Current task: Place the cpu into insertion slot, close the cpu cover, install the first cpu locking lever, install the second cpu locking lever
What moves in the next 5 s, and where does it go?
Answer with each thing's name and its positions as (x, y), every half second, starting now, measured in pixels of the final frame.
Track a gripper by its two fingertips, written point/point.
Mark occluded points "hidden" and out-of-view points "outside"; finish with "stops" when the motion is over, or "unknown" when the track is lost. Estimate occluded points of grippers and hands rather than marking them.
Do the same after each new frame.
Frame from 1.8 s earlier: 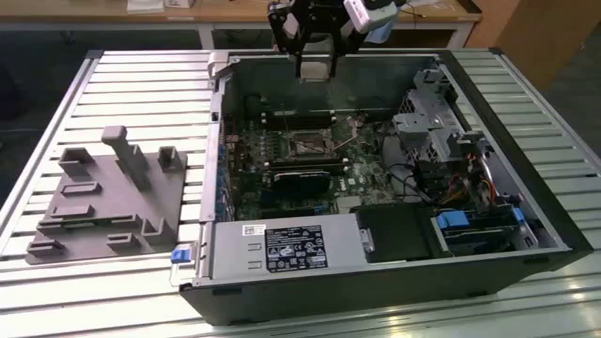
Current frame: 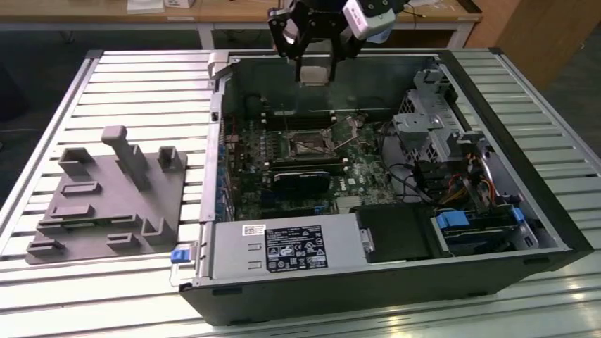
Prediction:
square silver CPU: (315, 75) (314, 80) (313, 83) (312, 86) (312, 89) (311, 93) (311, 96) (311, 98) (311, 101) stops
gripper: (329, 87)/(301, 87) (328, 92)/(301, 92) (327, 94)/(301, 95) (327, 96)/(300, 97) (326, 100)/(300, 100) (325, 103)/(300, 103) (325, 106)/(299, 106) (324, 108)/(299, 108) (324, 110)/(299, 110) stops

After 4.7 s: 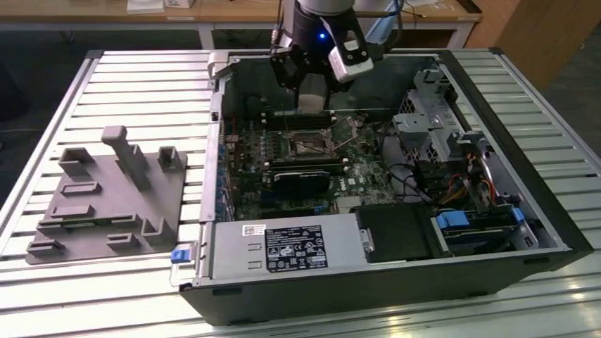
square silver CPU: (311, 104) (311, 106) (311, 108) (311, 109) (311, 111) (311, 113) (312, 114) (312, 116) stops
gripper: (325, 114)/(300, 112) (325, 116)/(301, 112) (325, 118)/(301, 113) (326, 120)/(302, 114) (326, 123)/(303, 115) (326, 125)/(304, 116) (326, 127)/(305, 117) (325, 130)/(306, 118) (325, 132)/(307, 119) stops

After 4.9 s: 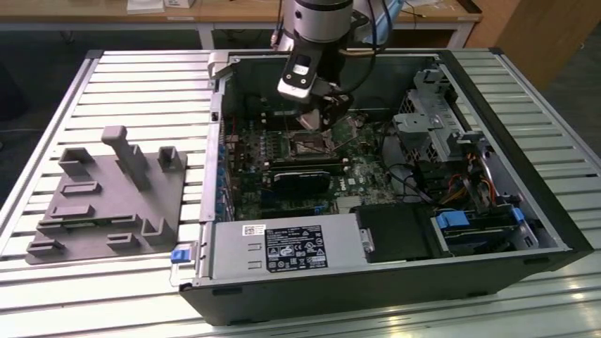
gripper: (324, 135)/(310, 121) (324, 137)/(311, 121) (323, 139)/(312, 122) (323, 140)/(313, 124) (322, 142)/(315, 125) (321, 144)/(316, 126) (319, 144)/(315, 127) stops

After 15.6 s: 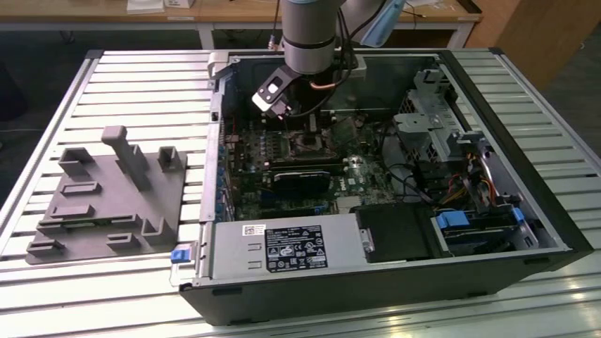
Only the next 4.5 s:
gripper: (310, 147)/(310, 146) (310, 147)/(310, 147) (310, 148)/(310, 147) (310, 147)/(310, 147) (310, 146)/(310, 145) (311, 142)/(311, 142) (312, 137)/(312, 137) (313, 133)/(313, 133) stops

